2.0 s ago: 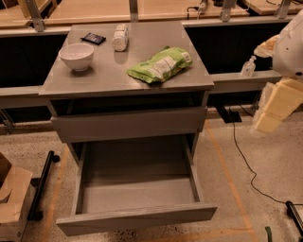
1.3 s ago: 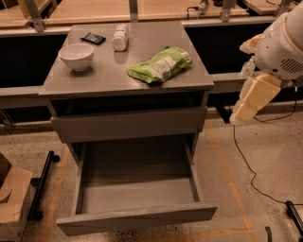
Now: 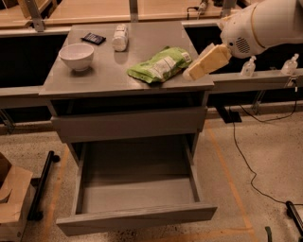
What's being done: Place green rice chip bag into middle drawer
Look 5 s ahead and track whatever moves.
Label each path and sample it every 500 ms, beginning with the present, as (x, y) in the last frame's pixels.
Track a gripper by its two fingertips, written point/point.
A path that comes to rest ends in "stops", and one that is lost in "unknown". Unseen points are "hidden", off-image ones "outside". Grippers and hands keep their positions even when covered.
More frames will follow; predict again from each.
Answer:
green rice chip bag: (161, 65) (161, 65) (161, 65) (161, 65) (161, 65) (161, 65) (161, 64) (159, 62) (156, 60) (157, 55) (166, 52)
robot gripper: (187, 78)/(186, 71) (176, 79)/(176, 71) (160, 75)/(162, 68) (148, 72)/(153, 65) (143, 72)/(148, 65) (138, 73)/(143, 65) (137, 73)/(143, 65) (139, 70)/(145, 62) (141, 67)/(146, 61) (146, 61)/(149, 57) (158, 55)/(160, 52)

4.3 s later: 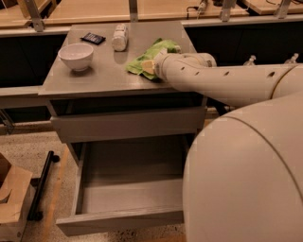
green rice chip bag: (155, 59) (163, 52) (166, 57) (166, 63) (165, 69) (164, 85) (163, 117) (161, 133) (158, 138) (157, 153) (156, 169)
robot gripper: (142, 65)/(145, 61) (153, 56)/(156, 53) (160, 59)/(163, 56) (163, 64)/(165, 60) (162, 70)/(164, 66) (161, 86)/(163, 82) (161, 117)/(163, 113) (159, 132)/(161, 129) (155, 137)/(157, 133) (154, 152)/(156, 148) (154, 167)/(156, 163)

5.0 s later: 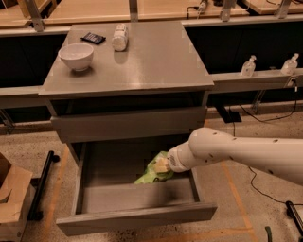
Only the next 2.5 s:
green rice chip bag: (156, 169) (156, 172) (155, 176) (154, 180) (151, 185) (148, 188)
robot gripper: (154, 167)/(156, 163) (154, 170)/(156, 167) (153, 174)/(155, 170) (152, 178)/(154, 174) (146, 183)/(148, 179) (141, 187)/(143, 183)

